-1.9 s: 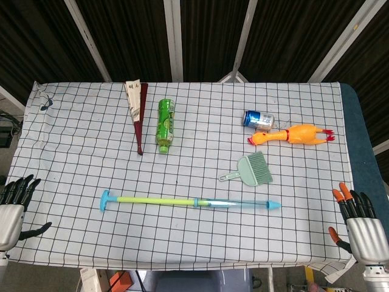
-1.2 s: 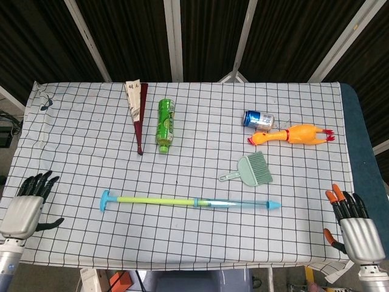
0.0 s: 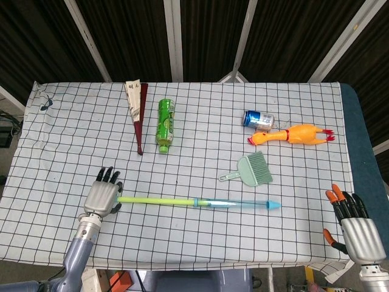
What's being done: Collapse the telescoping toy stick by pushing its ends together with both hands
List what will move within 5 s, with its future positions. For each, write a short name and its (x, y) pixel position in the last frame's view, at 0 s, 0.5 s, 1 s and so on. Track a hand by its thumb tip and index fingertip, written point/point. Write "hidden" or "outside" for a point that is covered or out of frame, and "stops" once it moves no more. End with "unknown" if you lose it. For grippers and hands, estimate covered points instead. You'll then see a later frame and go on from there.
blue and green telescoping toy stick: (190, 203) (190, 203) (190, 203) (193, 200) (197, 199) stops
left robot hand: (120, 204)/(120, 191) (121, 204)/(120, 193) (120, 204)/(119, 193) (122, 200)/(120, 192) (125, 200)/(124, 192) stops
right robot hand: (324, 229)/(326, 190) (324, 230)/(327, 191) (325, 230)/(328, 192) (324, 231)/(326, 193) (304, 226)/(304, 188) (281, 219)/(278, 182) (283, 213)/(281, 178) (283, 211)/(282, 178) (280, 211)/(279, 185) (278, 210)/(276, 191) (276, 209)/(275, 193)

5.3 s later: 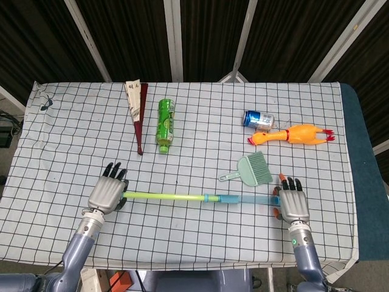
blue and green telescoping toy stick: (198, 198) (197, 199) (198, 199) (197, 198) (195, 198) (192, 198) (189, 198) (188, 198) (189, 199) stops
left robot hand: (125, 198)/(125, 191) (125, 198)/(124, 191) (127, 199)/(126, 191) (129, 198)/(129, 191) (132, 197)/(132, 190) (136, 197)/(136, 190) (142, 197)/(141, 189) (146, 197)/(145, 190) (148, 200)/(148, 189) (146, 206)/(149, 185) (125, 213)/(127, 181)
right robot hand: (275, 209)/(274, 194) (275, 208)/(275, 197) (275, 207)/(275, 197) (272, 206)/(272, 197) (264, 207)/(264, 198) (254, 208)/(253, 198) (243, 208)/(242, 197) (235, 207)/(234, 196) (235, 207)/(232, 192) (241, 209)/(235, 180) (262, 212)/(257, 177)

